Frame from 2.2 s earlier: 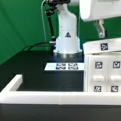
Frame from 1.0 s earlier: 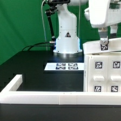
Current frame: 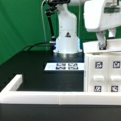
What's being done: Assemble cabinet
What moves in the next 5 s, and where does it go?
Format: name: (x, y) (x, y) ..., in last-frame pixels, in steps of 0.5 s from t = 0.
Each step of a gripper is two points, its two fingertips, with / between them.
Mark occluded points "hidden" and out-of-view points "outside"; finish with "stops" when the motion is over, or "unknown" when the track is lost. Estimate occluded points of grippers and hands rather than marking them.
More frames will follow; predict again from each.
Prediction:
gripper: (104, 46)/(111, 43) (100, 46)/(115, 43) (98, 45)/(117, 44) (98, 45)/(118, 44) (100, 45)/(117, 44) (103, 44)/(114, 44) (106, 44)/(108, 46) (107, 44)/(103, 47) (111, 40)/(108, 42) (112, 36)/(112, 36) (104, 37)/outside

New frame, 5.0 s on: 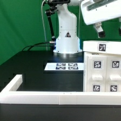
gripper: (104, 37)/outside (101, 37)/outside (97, 39)/outside (102, 40)/outside (102, 42)/(118, 37) (100, 46)/(114, 41) (100, 48)/(112, 44) (99, 48)/(112, 44) (97, 48)/(116, 45) (97, 47)/(116, 46) (99, 47)/(115, 46)

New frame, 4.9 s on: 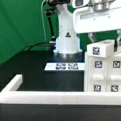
gripper: (99, 47)/(116, 46) (103, 46)/(113, 46) (107, 46)/(107, 47) (108, 45)/(102, 47) (109, 43)/(104, 45) (111, 40)/(108, 39) (104, 40)/(119, 37) (101, 40)/outside (96, 41)/outside (97, 41)/outside (102, 44)/(116, 39)

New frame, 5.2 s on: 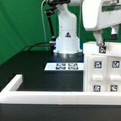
white cabinet top: (104, 49) (104, 49) (104, 49) (104, 49) (105, 49) (105, 49) (106, 49) (107, 48) (108, 47) (107, 46) (103, 48)
white cabinet body with doors: (104, 75) (104, 75) (104, 75) (104, 75) (104, 75) (104, 74) (105, 74) (106, 74) (105, 73) (102, 72) (100, 73)
gripper: (102, 45)/(113, 40) (97, 50)/(109, 45) (99, 50)/(108, 46) (96, 50)/(110, 46) (95, 48)/(114, 47) (97, 48)/(116, 47) (99, 48)/(116, 48) (107, 46)/(116, 47) (112, 45)/(112, 47) (113, 45)/(110, 47) (116, 41)/(113, 43)

